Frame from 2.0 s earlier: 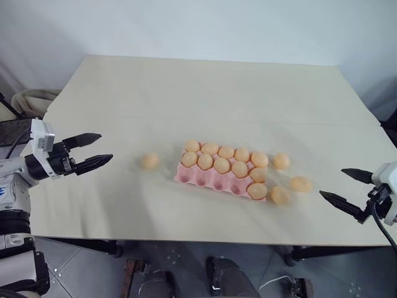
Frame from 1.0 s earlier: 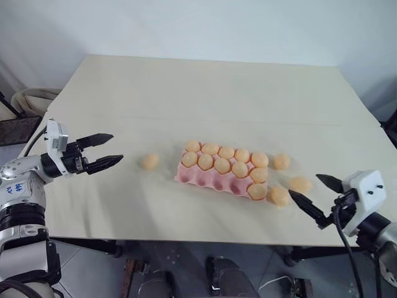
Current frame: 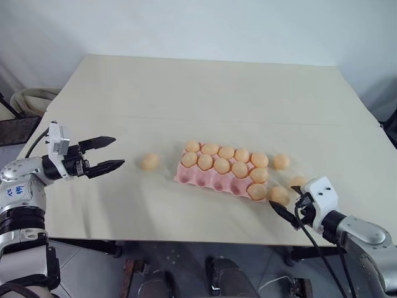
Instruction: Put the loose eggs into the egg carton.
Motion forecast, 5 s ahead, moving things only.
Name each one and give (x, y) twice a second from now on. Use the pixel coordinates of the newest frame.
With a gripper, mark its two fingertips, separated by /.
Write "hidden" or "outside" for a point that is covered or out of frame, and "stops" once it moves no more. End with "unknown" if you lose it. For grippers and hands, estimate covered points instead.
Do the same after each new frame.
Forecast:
beige egg: (280, 196) (283, 194) (274, 164) (242, 176) (242, 182) (245, 184) (245, 184) (245, 184) (242, 182) (241, 182) hidden
beige egg: (301, 184) (301, 184) hidden hidden hidden (303, 192) (303, 192) (303, 192) (300, 191) (302, 190) (275, 185)
left gripper: (116, 139)/(125, 161) (115, 141)/(124, 162) (124, 147)/(130, 171) (137, 152)/(139, 180) (143, 150)/(144, 181) (145, 160)/(143, 191) (148, 170)/(147, 202) (149, 173)/(149, 204) (153, 174)/(153, 206) stops
right gripper: (290, 186)/(269, 201) (290, 191)/(274, 198) (279, 158)/(262, 168) (247, 170)/(233, 184) (242, 172)/(228, 194) (301, 158)/(280, 177) (334, 168)/(308, 181) (338, 190)/(310, 202) (320, 182)/(294, 192) (310, 184)/(291, 190) (281, 179)/(265, 186)

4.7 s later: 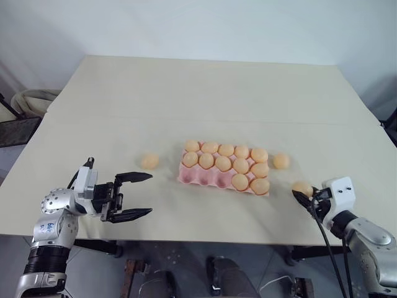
beige egg: (302, 189) (257, 181) (222, 176) (226, 179) (229, 180) (224, 178) stops
beige egg: (282, 161) (282, 161) (282, 161) (285, 163) (288, 165) (282, 162) (282, 161) (282, 161) (286, 152) (263, 150) (217, 163)
left gripper: (153, 176)/(153, 209) (153, 174)/(154, 206) (154, 172)/(154, 204) (153, 171)/(154, 203) (153, 169)/(154, 201) (153, 169)/(154, 201) (154, 167)/(155, 199) (153, 167)/(154, 199) (152, 168)/(154, 199) stops
right gripper: (309, 186)/(292, 190) (262, 175)/(248, 184) (224, 167)/(212, 181) (260, 164)/(243, 182) (315, 162)/(292, 180) (338, 175)/(312, 189) (306, 151)/(282, 159) (292, 153)/(270, 160) (290, 145)/(270, 151) (264, 142)/(246, 151) (215, 153)/(200, 168)

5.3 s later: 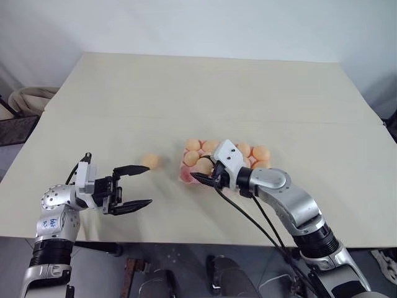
beige egg: (205, 166) (207, 176) (207, 176) (207, 176) (207, 176) (210, 175) stops
beige egg: (150, 161) (150, 161) (150, 161) (150, 161) (151, 161) (153, 158) (151, 156) (165, 159) (191, 164) (193, 170) (193, 170)
left gripper: (150, 168)/(153, 200) (151, 168)/(154, 200) (131, 161)/(139, 188) (106, 155)/(122, 177) (108, 156)/(126, 173) (141, 148)/(157, 163) (153, 147)/(165, 158) (174, 152)/(179, 163) (202, 158)/(203, 172) (201, 153)/(204, 179) (168, 144)/(175, 167)
right gripper: (203, 156)/(190, 173) (209, 143)/(194, 167) (259, 143)/(242, 167) (309, 157)/(290, 178) (323, 172)/(305, 195) (323, 169)/(304, 191) (325, 169)/(304, 192) (325, 166)/(304, 189) (326, 174)/(305, 196) (328, 172)/(305, 194) (318, 168)/(297, 189)

